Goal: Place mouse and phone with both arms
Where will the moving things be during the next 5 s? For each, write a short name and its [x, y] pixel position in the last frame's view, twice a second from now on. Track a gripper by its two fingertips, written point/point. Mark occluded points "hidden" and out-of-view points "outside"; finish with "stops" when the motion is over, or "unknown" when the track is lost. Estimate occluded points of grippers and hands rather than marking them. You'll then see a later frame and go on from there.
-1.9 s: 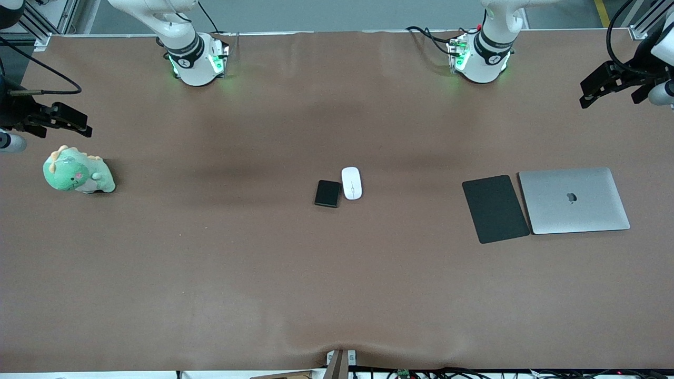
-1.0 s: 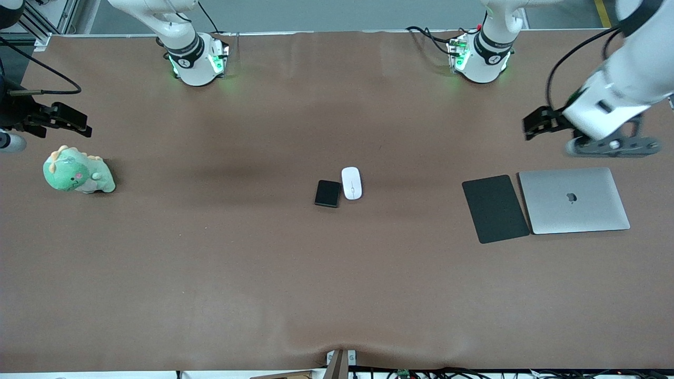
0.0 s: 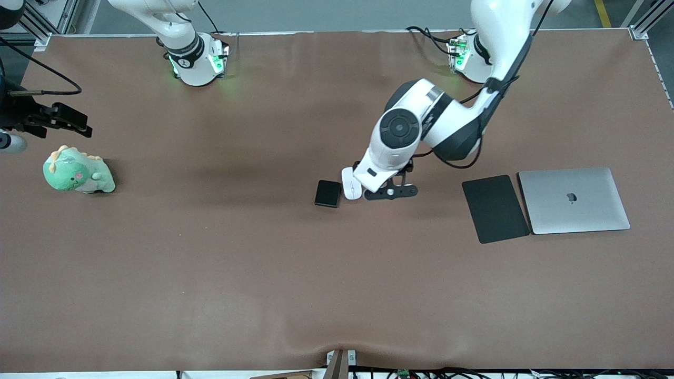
white computer mouse: [352, 183] [352, 183] [352, 183] [352, 183] [352, 183] [352, 183] [354, 184] [375, 193] hidden [501, 216] [500, 215]
robot's left gripper: [365, 175]/[396, 172] [341, 180]/[369, 176] [336, 182]/[362, 177] [337, 175]/[363, 170] [338, 177]/[364, 172] [339, 182]/[364, 178] [344, 185]/[362, 182] [360, 192]/[379, 190] [433, 212]/[454, 211] [490, 221]/[511, 219] [489, 218]/[508, 216]
robot's right gripper: [48, 134]/[90, 134] [49, 134]/[91, 134] [50, 135]/[91, 134] [51, 135]/[92, 134] [53, 136]/[94, 135] [59, 141]/[100, 140] [64, 143]/[104, 142] [118, 160]/[154, 161] [207, 190]/[238, 194] [278, 201]/[307, 208] [297, 207]/[325, 212]

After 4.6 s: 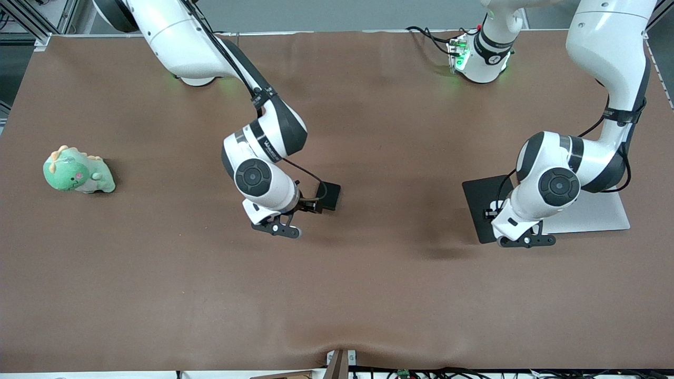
small black phone: [327, 196] [327, 196] [327, 196] [327, 196] [327, 196] [327, 198] [284, 206] [211, 206] [161, 203] [144, 203] [127, 202]
robot's left gripper: [492, 220]/[512, 219] [490, 216]/[509, 215] [490, 215]/[518, 213] [516, 220]/[549, 216] [551, 198]/[592, 189] [568, 161]/[616, 153] [581, 134]/[632, 127] [587, 118]/[640, 112] [592, 118]/[644, 113] stops
robot's right gripper: [286, 203]/[314, 209] [300, 206]/[328, 210] [309, 202]/[336, 205] [311, 199]/[337, 203] [314, 199]/[339, 205] [312, 203]/[333, 208] [271, 214]/[294, 222] [192, 217]/[218, 222] [125, 214]/[150, 215] [112, 216]/[137, 215] [115, 212]/[136, 212]

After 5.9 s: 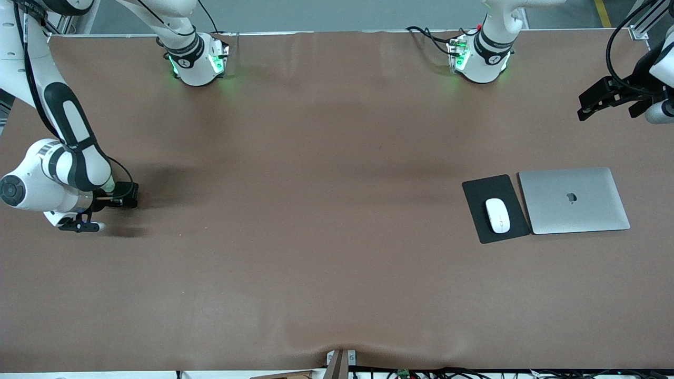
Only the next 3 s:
robot's left gripper: [582, 117]/[629, 114] [590, 124]/[637, 119] [588, 124]/[635, 120] [572, 127]/[619, 124] [579, 126]/[626, 123] stops
robot's right gripper: [113, 202]/[133, 203] [113, 201]/[137, 201] [106, 212]/[133, 210] [99, 208]/[132, 204] [74, 179]/[112, 176] [57, 139]/[98, 138] [37, 116]/[80, 118]

